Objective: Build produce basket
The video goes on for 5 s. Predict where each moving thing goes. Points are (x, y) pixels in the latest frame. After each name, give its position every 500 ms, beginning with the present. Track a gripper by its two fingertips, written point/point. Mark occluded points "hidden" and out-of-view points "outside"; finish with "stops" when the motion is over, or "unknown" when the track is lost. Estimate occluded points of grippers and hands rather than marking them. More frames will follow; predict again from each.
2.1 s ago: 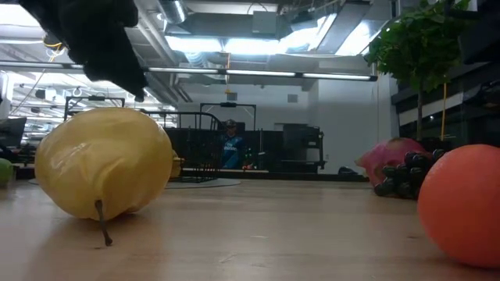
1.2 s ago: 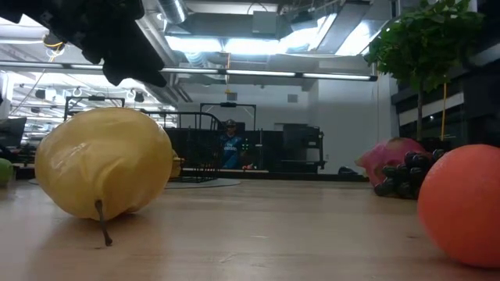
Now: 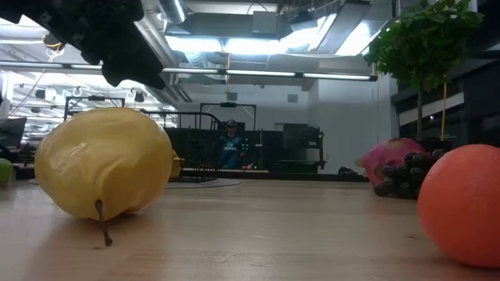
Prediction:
green grape bunch: hidden hidden hidden hidden hidden hidden hidden (408, 6) hidden (206, 8) (196, 75)
robot's left gripper: (167, 83)/(165, 69) (167, 83)/(164, 70) (167, 83)/(164, 70) (167, 83)/(164, 70) (166, 85)/(163, 72) (165, 86)/(163, 72) (165, 86)/(163, 72) (165, 86)/(163, 72) (163, 83)/(158, 69) (126, 78)/(107, 51) (122, 72)/(102, 46)
robot's right gripper: outside outside outside outside outside outside outside outside outside (191, 18)/(191, 21) (202, 51)/(209, 56)

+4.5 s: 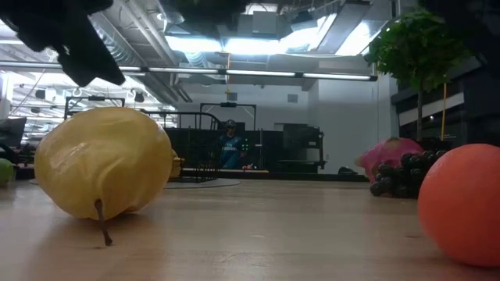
dark grape bunch: (412, 175) (412, 175) (412, 175) (412, 175) (412, 175) (408, 168) (402, 157) (377, 132) (277, 53) (208, 26) (180, 135)
green grape bunch: (206, 8) (196, 75) (185, 143) (181, 170) (181, 170) (181, 170) (181, 170) (181, 170) (181, 170) (181, 170) hidden
robot's right gripper: (191, 18)/(191, 21) (202, 51)/(209, 56) (208, 53)/(216, 62) (302, 7)/(301, 26) (430, 31)/(427, 44) (447, 167)/(447, 168) (454, 213)/(451, 211) (410, 143)/(408, 144) outside (194, 9)/(196, 15) outside/(207, 5)

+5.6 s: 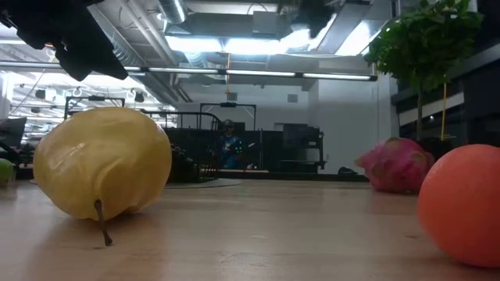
pink dragon fruit: (395, 165) (395, 165) (374, 164) (358, 163) (353, 163) (333, 163) (312, 162) (312, 162) (312, 162) (310, 162) (305, 162)
robot's right gripper: (322, 16)/(315, 40) (389, 91)/(389, 96) (383, 148)/(396, 148) (339, 117)/(344, 127) (379, 149)/(393, 147) (351, 164)/(355, 175) (388, 113)/(370, 144) (356, 132)/(347, 134) (356, 152)/(348, 148) (344, 187)/(337, 178) (329, 192)/(324, 183)

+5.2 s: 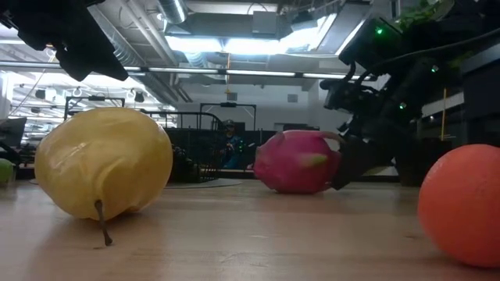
pink dragon fruit: (303, 162) (294, 155) (286, 149) (263, 141) (220, 129) (176, 118) (150, 111) hidden hidden hidden hidden
robot's right gripper: (330, 192)/(324, 183) (322, 183)/(314, 176) (316, 177)/(313, 174) (275, 107)/(275, 107) (209, 1)/(209, 1) (184, 32)/(188, 36) (187, 38)/(196, 45) (237, 58)/(243, 68) (350, 36)/(338, 62) outside outside

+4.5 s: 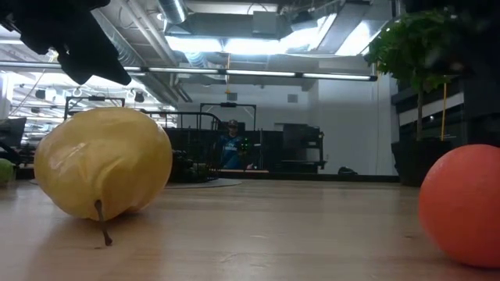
orange tangerine cluster: hidden hidden hidden hidden (328, 9) (247, 4) (201, 68) (195, 127) (200, 160) stops
robot's right gripper: outside outside outside outside (470, 68)/(470, 68) outside (205, 33)/(205, 35) (215, 24)/(220, 38) outside/(363, 16) outside outside

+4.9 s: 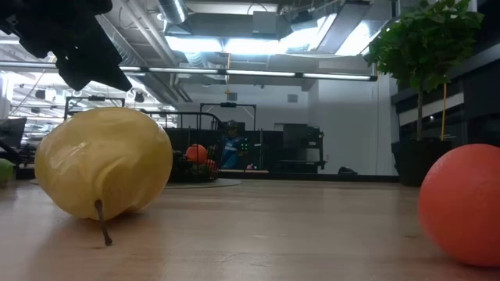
yellow pear: (103, 163) (103, 163) (103, 163) (99, 163) (82, 162) stops
orange tangerine cluster: (480, 205) (480, 205) (470, 205) (417, 199) (203, 169) (195, 170) (195, 170) (196, 170) (210, 60) (203, 26) (195, 59)
robot's right gripper: outside outside outside outside (250, 158)/(248, 162) (271, 174)/(262, 177) (237, 216)/(236, 209) (218, 213)/(220, 206) (233, 91)/(233, 91) (219, 27)/(219, 28) (198, 33)/(203, 40)

